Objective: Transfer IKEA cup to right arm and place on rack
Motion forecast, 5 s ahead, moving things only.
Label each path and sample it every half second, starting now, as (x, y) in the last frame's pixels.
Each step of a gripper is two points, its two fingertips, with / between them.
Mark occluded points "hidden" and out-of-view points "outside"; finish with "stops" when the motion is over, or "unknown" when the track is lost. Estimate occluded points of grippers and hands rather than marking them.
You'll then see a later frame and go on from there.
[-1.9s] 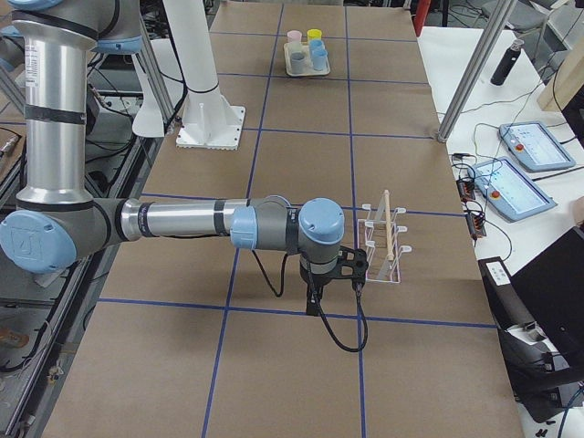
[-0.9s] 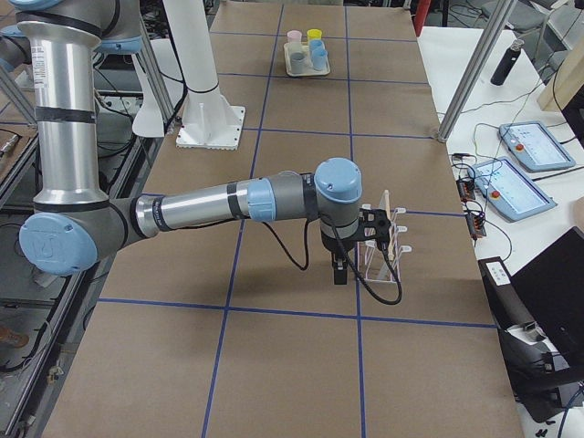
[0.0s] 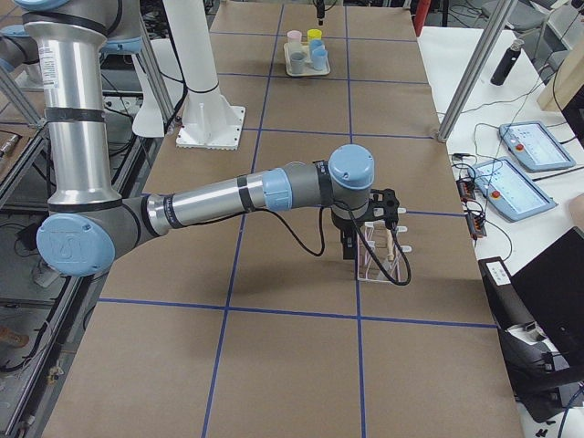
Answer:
yellow cup: (314, 37) (314, 37) (313, 37) (315, 36) (329, 24) (344, 26) (358, 28) (370, 30) (360, 37) (351, 44) (343, 50)
robot's left gripper: (320, 16)/(322, 23) (315, 24)/(316, 31) (313, 29)/(313, 34) (313, 33)/(313, 33) (328, 18)/(328, 18) (354, 6)/(354, 6) (364, 17)/(365, 17) (366, 29)/(366, 29) (354, 40)/(355, 40) (343, 50)/(343, 50) (337, 55)/(337, 54)
robot's right gripper: (346, 222)/(348, 254) (348, 217)/(349, 248) (349, 216)/(350, 247) (349, 211)/(351, 242) (356, 197)/(358, 228) (368, 165)/(370, 192) (376, 135)/(376, 161) (369, 105)/(363, 131) (355, 75)/(348, 100) (352, 56)/(344, 81) (351, 50)/(342, 74)

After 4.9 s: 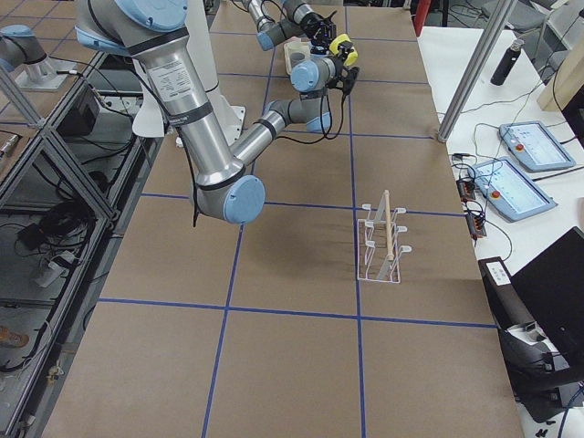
yellow cup: (343, 49) (342, 52) (340, 56) (339, 59) (342, 64) (345, 69) (370, 93) (396, 125) (387, 174) (378, 223) (376, 234)
robot's left gripper: (338, 53)/(338, 53) (333, 58)/(334, 58) (332, 60)/(332, 59) (330, 63)/(331, 63) (327, 66)/(330, 61) (320, 69)/(334, 50) (322, 68)/(334, 48) (323, 67)/(331, 51) (330, 61)/(338, 50) (333, 58)/(341, 50) (334, 57)/(342, 51)
robot's right gripper: (352, 51)/(342, 75) (350, 49)/(340, 73) (349, 51)/(339, 74) (348, 51)/(339, 73) (348, 55)/(341, 72) (357, 65)/(350, 82) (390, 86)/(384, 106) (412, 134)/(409, 156) (403, 201)/(404, 222) (391, 223)/(393, 242) (385, 227)/(387, 245)

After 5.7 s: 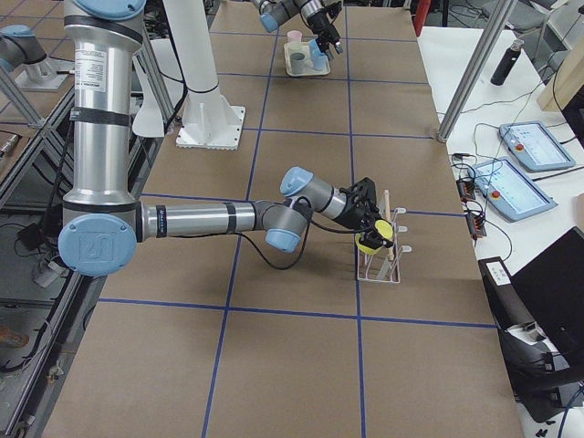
yellow cup: (375, 236) (375, 240) (376, 241) (373, 244) (369, 248) (365, 252) stops
robot's left gripper: (334, 58)/(342, 51) (334, 58)/(341, 52) (333, 58)/(341, 52) (333, 58)/(341, 52) (341, 48)/(348, 45) (335, 25)/(340, 28) (313, 14)/(316, 20) (298, 17)/(300, 26) (293, 22)/(295, 31) (293, 24)/(295, 33) (294, 28)/(295, 34)
robot's right gripper: (389, 227)/(391, 245) (390, 230)/(392, 248) (391, 232)/(393, 249) (388, 222)/(392, 246) (388, 193)/(393, 217) (379, 152)/(381, 177) (366, 115)/(364, 142) (358, 106)/(354, 133) stops

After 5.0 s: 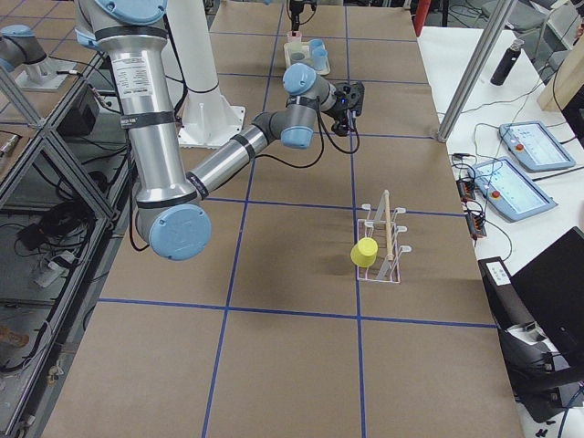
pink cup: (294, 39) (293, 39) (293, 38) (304, 29) (330, 19) (356, 9) (363, 24) (362, 38) (355, 43) (348, 47) (342, 52)
robot's left gripper: (294, 29)/(295, 34) (294, 32)/(294, 33) (294, 31)/(294, 32) (302, 20)/(303, 20) (328, 1)/(328, 1) outside (361, 16)/(361, 16) (358, 39)/(359, 39) (353, 48)/(353, 47) (340, 51)/(340, 50) (330, 57)/(331, 56)
robot's right gripper: (356, 103)/(352, 130) (355, 103)/(352, 129) (356, 100)/(353, 127) (356, 99)/(353, 126) (356, 99)/(353, 125) (356, 99)/(353, 126) (355, 94)/(350, 121) (354, 83)/(347, 110) (351, 64)/(342, 90) (346, 54)/(337, 79) (345, 55)/(336, 79)

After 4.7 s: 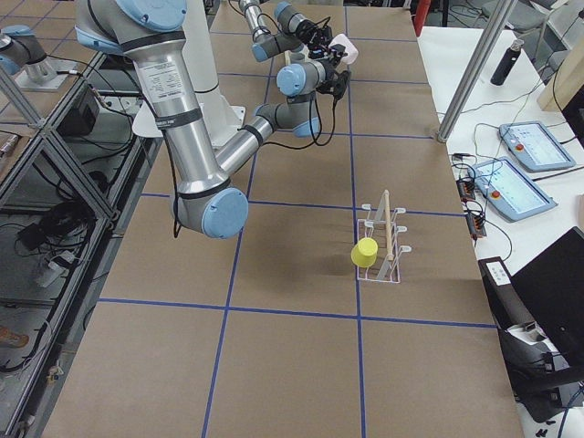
pink cup: (344, 49) (340, 54) (337, 58) (334, 60) (331, 62) (330, 62) (330, 63) (333, 64) (341, 66) (365, 90) (389, 115)
robot's left gripper: (334, 54)/(335, 53) (329, 60)/(329, 59) (329, 65)/(329, 64) (325, 67)/(325, 67) (320, 69)/(321, 69) (320, 69)/(321, 68) (320, 70)/(320, 69) (316, 73)/(323, 61) (312, 76)/(326, 53) (313, 76)/(325, 53) (315, 79)/(324, 60)
robot's right gripper: (345, 54)/(336, 79) (345, 55)/(336, 79) (344, 55)/(334, 80) (343, 55)/(333, 79) (342, 55)/(333, 80) (341, 56)/(332, 80) (341, 56)/(332, 80) (341, 60)/(334, 77) (350, 60)/(344, 78) (381, 78)/(375, 98) (408, 115)/(404, 136)

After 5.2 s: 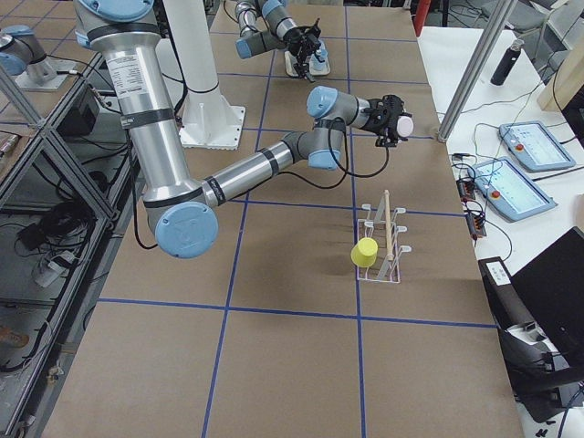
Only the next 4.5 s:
pink cup: (398, 124) (390, 159) (382, 193) (374, 214) (368, 214) (369, 216) (370, 217) (369, 219) (367, 224) (366, 230)
robot's left gripper: (317, 77)/(325, 61) (329, 69)/(337, 60) (336, 64)/(344, 58) (336, 65)/(344, 60) (335, 65)/(343, 61) (335, 66)/(343, 61) (335, 67)/(343, 62) (334, 67)/(342, 63) (334, 67)/(342, 63) (336, 62)/(344, 58)
robot's right gripper: (414, 130)/(411, 151) (409, 182)/(407, 200) (398, 205)/(397, 222) (384, 203)/(384, 218) (381, 207)/(381, 221) (382, 209)/(382, 224) (383, 210)/(383, 224) (382, 212)/(382, 226) (380, 207)/(380, 227) (376, 188)/(378, 209)

